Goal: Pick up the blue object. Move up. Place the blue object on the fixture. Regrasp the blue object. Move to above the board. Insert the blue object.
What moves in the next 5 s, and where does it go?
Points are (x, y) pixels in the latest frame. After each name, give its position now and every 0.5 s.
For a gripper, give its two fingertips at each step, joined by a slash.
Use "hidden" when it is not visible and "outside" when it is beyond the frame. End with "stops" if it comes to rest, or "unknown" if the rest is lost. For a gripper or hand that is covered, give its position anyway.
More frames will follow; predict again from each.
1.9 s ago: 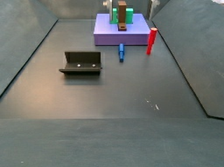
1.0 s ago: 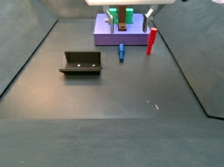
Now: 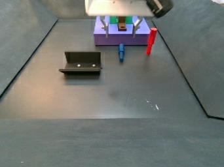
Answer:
blue peg: (121, 53) (121, 53) (121, 53) (121, 53) (121, 53) (120, 53) (121, 53) (122, 53) (123, 52) (123, 40) (113, 31)
gripper: (107, 35)/(132, 35) (105, 39)/(127, 40) (106, 40)/(127, 40) (108, 44)/(128, 44) (109, 48)/(128, 48) (113, 48)/(125, 49) (115, 49)/(124, 49) (115, 49)/(124, 49) (116, 48)/(125, 48) (116, 37)/(126, 37) (107, 28)/(117, 28)

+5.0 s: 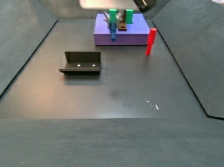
blue peg: (113, 31) (100, 23) (95, 27) (95, 39) (89, 49) (85, 52) (84, 53) stops
gripper: (107, 28)/(117, 28) (93, 17)/(104, 18) (88, 18)/(100, 20) (89, 29)/(101, 31) (82, 39)/(93, 41) (76, 42)/(88, 44) (78, 44)/(89, 46) (78, 45)/(90, 47) (77, 44)/(89, 45) (78, 45)/(89, 47) (70, 43)/(95, 47)

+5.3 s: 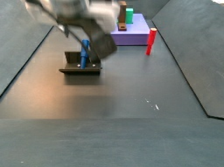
gripper: (67, 34)/(93, 38) (62, 25)/(89, 28) (57, 25)/(84, 27) (57, 24)/(84, 25) (60, 28)/(87, 28) (60, 32)/(87, 32) (66, 39)/(91, 41) (67, 38)/(93, 41) (69, 45)/(94, 47) (71, 48)/(96, 49) (77, 47)/(89, 48)

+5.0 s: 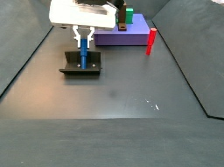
gripper: (77, 47)/(89, 48) (76, 46)/(87, 47) (76, 47)/(88, 48) (71, 23)/(84, 25) outside outside outside outside outside outside outside

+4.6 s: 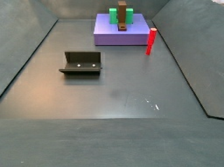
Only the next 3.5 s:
blue peg: hidden hidden (120, 3) (120, 4) (119, 6) (119, 7) (120, 8) (120, 9)
gripper: outside outside outside outside outside (114, 3)/(122, 2) (114, 5)/(122, 5) (115, 7)/(122, 6)

